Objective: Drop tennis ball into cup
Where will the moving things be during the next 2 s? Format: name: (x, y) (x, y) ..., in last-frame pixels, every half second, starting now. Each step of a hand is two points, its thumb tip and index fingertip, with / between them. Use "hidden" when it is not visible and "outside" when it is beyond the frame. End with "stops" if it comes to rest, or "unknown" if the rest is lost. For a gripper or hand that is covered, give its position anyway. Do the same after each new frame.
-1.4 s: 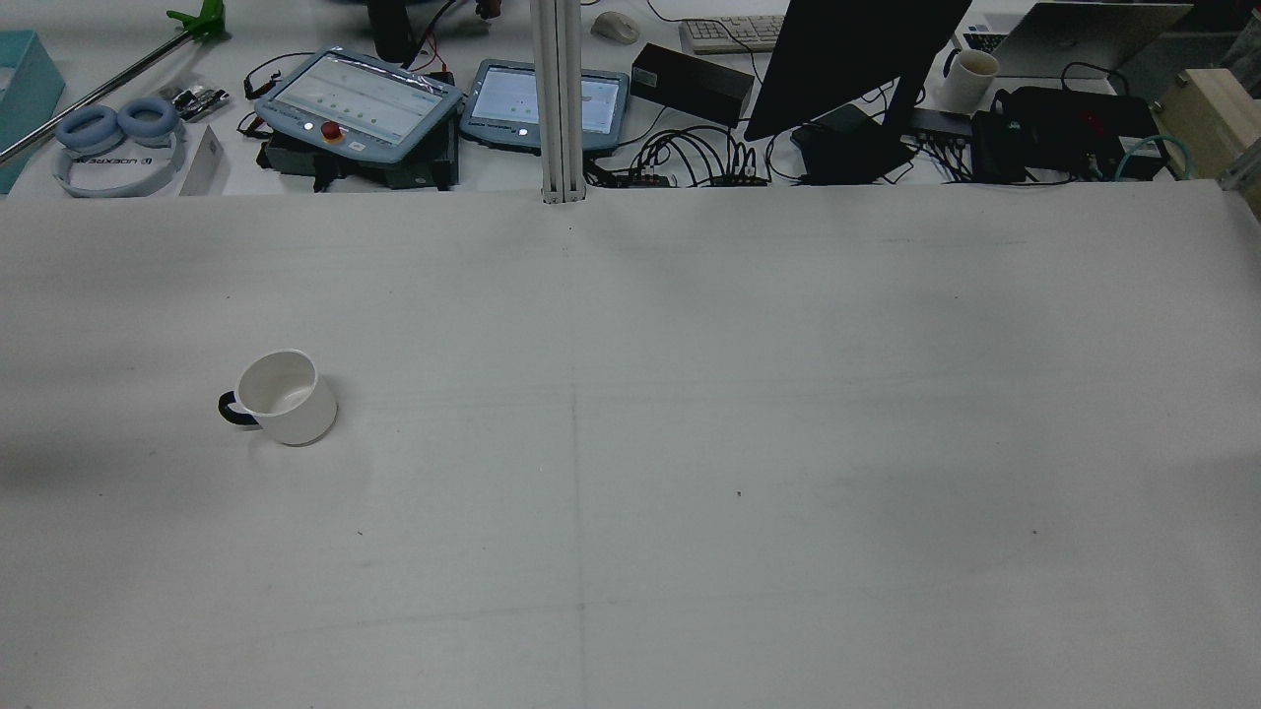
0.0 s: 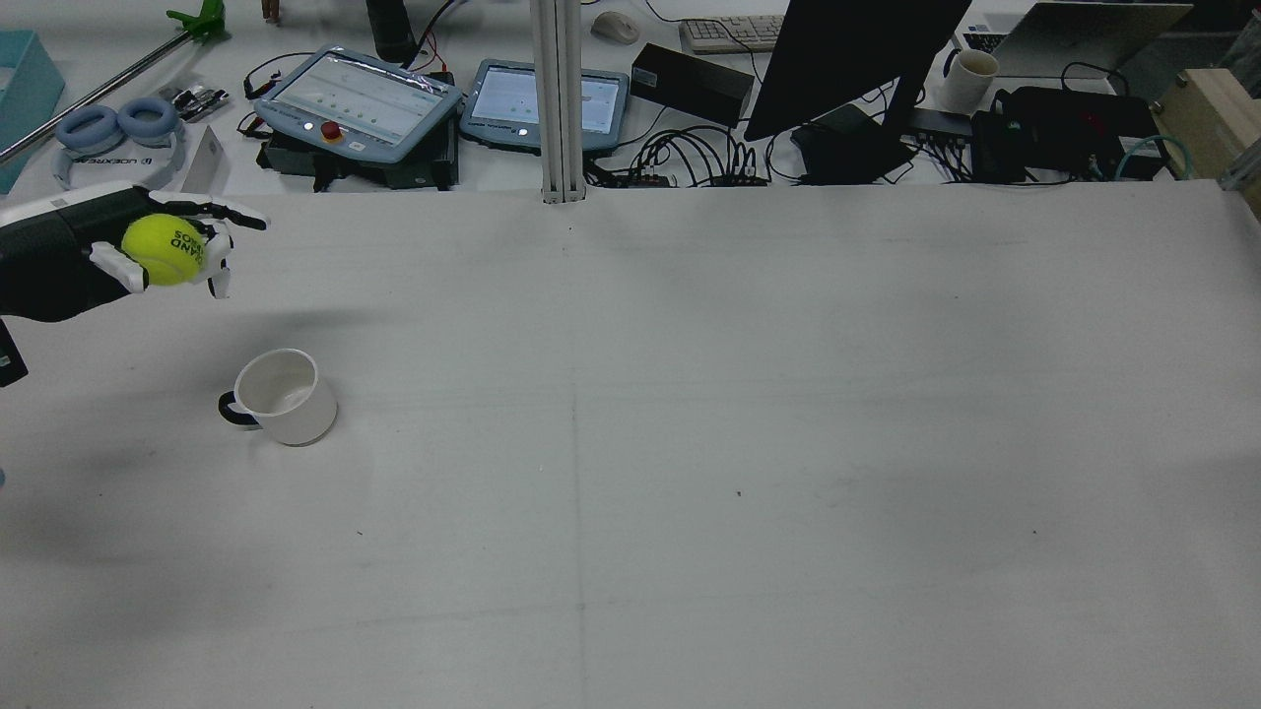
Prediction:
yellow tennis ball: (162, 250) (212, 284) (261, 359) (284, 393) (288, 396)
robot hand: (140, 288)/(264, 225) (208, 295)/(296, 221) (230, 303)/(300, 214) (210, 218)/(278, 123) outside

